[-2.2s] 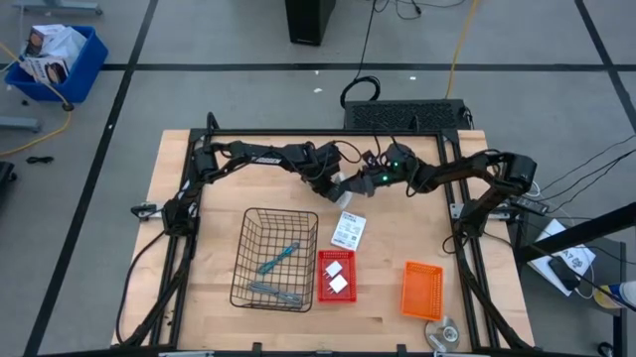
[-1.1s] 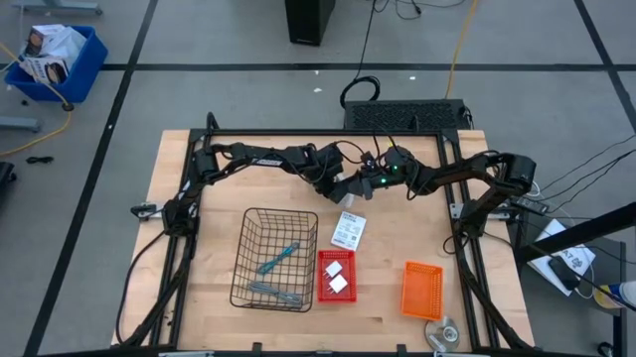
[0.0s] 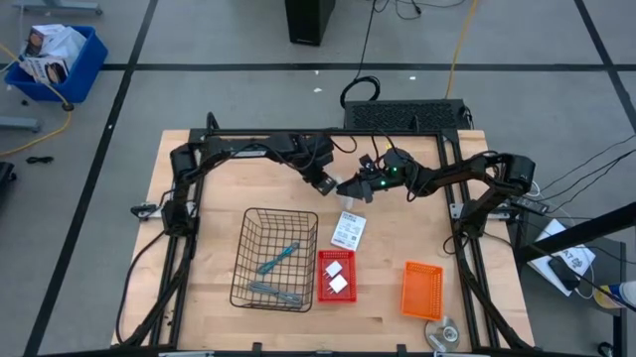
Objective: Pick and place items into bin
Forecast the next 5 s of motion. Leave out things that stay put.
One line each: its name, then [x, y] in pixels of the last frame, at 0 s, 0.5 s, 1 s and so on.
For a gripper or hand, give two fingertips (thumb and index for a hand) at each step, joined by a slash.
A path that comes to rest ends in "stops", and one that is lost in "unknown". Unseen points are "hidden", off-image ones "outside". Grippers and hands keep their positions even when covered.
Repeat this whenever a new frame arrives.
robot's left gripper: [325, 185]/[326, 186] [317, 167]/[318, 168] [326, 163]/[327, 164] [293, 161]/[294, 163] [288, 165]/[289, 166] [289, 168]/[290, 170] [294, 170]/[295, 171] [324, 168]/[325, 168] [341, 183]/[342, 184] [340, 191]/[341, 192] [342, 196]/[342, 196]
robot's right gripper: [338, 193]/[338, 189] [337, 191]/[338, 187] [337, 190]/[337, 186] [337, 193]/[337, 187] [336, 192]/[336, 185] [335, 194]/[335, 185] [357, 184]/[362, 176] [370, 184]/[377, 179] stops

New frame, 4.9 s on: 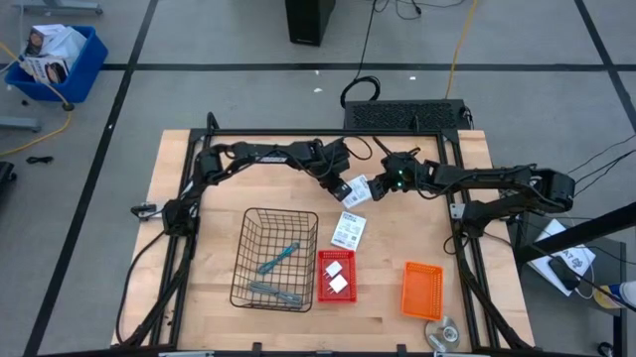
white and green package: [355, 191] [358, 194] [357, 199] [354, 204] [348, 210] [344, 207] [345, 207] [351, 196] [354, 191] stops
white printed box: [349, 231] [349, 231] [348, 235] [347, 242] [347, 253] stops
red basket with white chargers: [337, 276] [337, 276] [337, 276] [336, 279] [333, 292] stops
robot's left gripper: [341, 193]/[341, 193] [342, 198]/[342, 198] [341, 201]/[341, 201] [343, 208]/[343, 208] [347, 204]/[347, 204] [339, 203]/[340, 203] [337, 210]/[337, 210] [343, 204]/[343, 204] [348, 191]/[349, 192] [336, 183]/[336, 183] [336, 183]/[336, 183]
robot's right gripper: [367, 181]/[375, 176] [368, 182]/[375, 177] [374, 193]/[381, 190] [354, 200]/[359, 199] [346, 201]/[349, 199] [347, 198]/[350, 196] [353, 201]/[357, 199] [353, 200]/[357, 198] [355, 189]/[359, 187] [364, 192]/[369, 190] [359, 194]/[365, 193]

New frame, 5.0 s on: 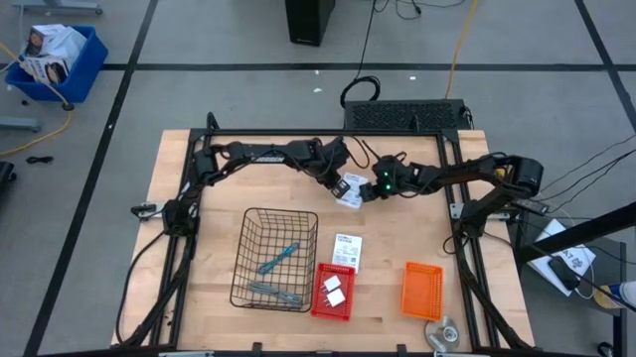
robot's left gripper: [336, 183]/[336, 183] [335, 184]/[335, 184] [335, 195]/[336, 195] [335, 197]/[335, 197] [339, 197]/[339, 197] [340, 198]/[340, 198] [340, 198]/[341, 199] [343, 195]/[344, 196] [342, 192]/[342, 192] [349, 190]/[349, 191] [348, 187]/[349, 188]
robot's right gripper: [359, 194]/[365, 193] [356, 193]/[362, 192] [360, 198]/[366, 196] [353, 194]/[358, 192] [343, 187]/[347, 185] [348, 193]/[353, 190] [351, 194]/[352, 194] [357, 194]/[357, 194] [354, 193]/[354, 193] [351, 194]/[355, 189] [354, 196]/[360, 189]

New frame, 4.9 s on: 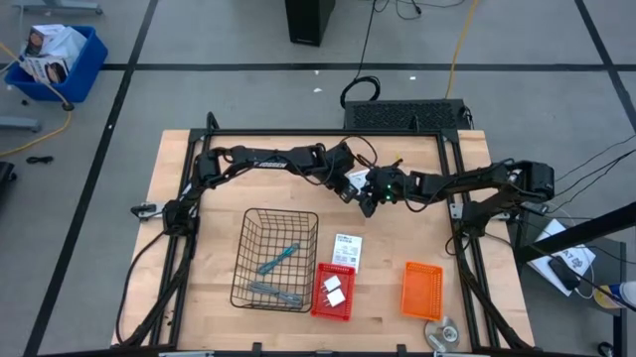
white and green package: [363, 185] [364, 185] [364, 186] [365, 187] [363, 189] [360, 191] [356, 194] [348, 195] [349, 197] [349, 202] [348, 206]
robot's left gripper: [349, 188]/[349, 188] [349, 184]/[349, 184] [354, 193]/[354, 193] [358, 185]/[358, 185] [355, 194]/[355, 194] [350, 201]/[350, 201] [353, 197]/[354, 197] [338, 191]/[339, 191] [340, 195]/[341, 195] [340, 202]/[340, 202] [341, 204]/[341, 204]
robot's right gripper: [354, 196]/[360, 189] [359, 193]/[365, 188] [374, 191]/[376, 190] [384, 187]/[384, 187] [372, 190]/[372, 190] [358, 190]/[358, 190] [357, 189]/[357, 189] [367, 183]/[367, 183] [367, 187]/[367, 187] [363, 191]/[363, 191] [362, 191]/[362, 191]

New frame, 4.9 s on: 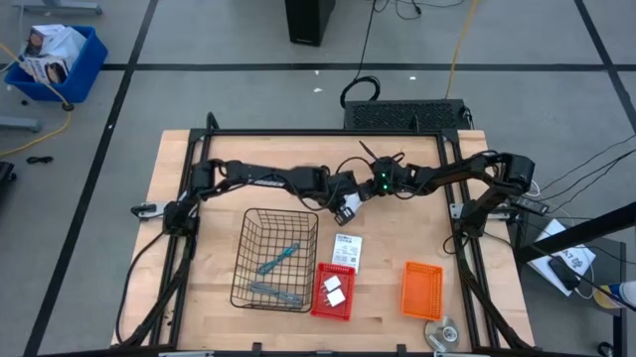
robot's left gripper: [341, 201]/[341, 202] [340, 211]/[340, 211] [339, 209]/[339, 209] [337, 220]/[338, 221] [331, 219]/[331, 219] [336, 213]/[336, 214] [332, 212]/[332, 212] [330, 198]/[330, 199] [323, 179]/[324, 180] [322, 182]/[323, 184] [294, 181]/[294, 182]
robot's right gripper: [363, 191]/[363, 191] [361, 196]/[361, 196] [357, 200]/[357, 200] [358, 209]/[358, 209] [350, 211]/[350, 211] [347, 207]/[347, 207] [347, 206]/[347, 206] [350, 203]/[350, 203] [357, 189]/[357, 189] [353, 187]/[354, 186] [350, 188]/[352, 184]

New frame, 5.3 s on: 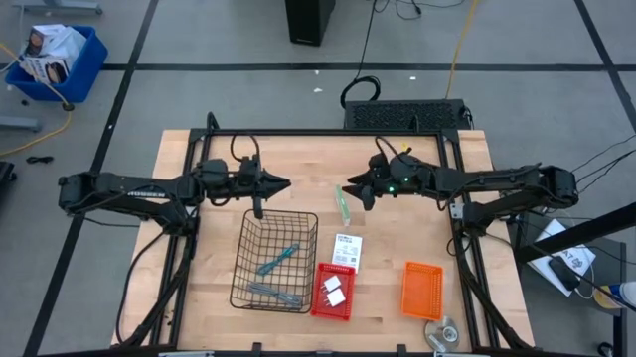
white and green package: [342, 206] [342, 206] [342, 206] [343, 206] [344, 205] [347, 204] [364, 211] [389, 236] [409, 262] [428, 289] [427, 277]
human hand: outside outside outside outside outside outside outside outside outside [93, 96]/[91, 108] [123, 52]/[120, 67]
robot's right gripper: [343, 187]/[347, 180] [345, 188]/[351, 181] [343, 200]/[350, 191] [341, 201]/[350, 191] [339, 207]/[347, 198] [343, 201]/[344, 199] [367, 205]/[368, 204] [390, 241]/[391, 240] [420, 267]/[421, 266] [428, 276]/[430, 275] [434, 266]/[436, 265]

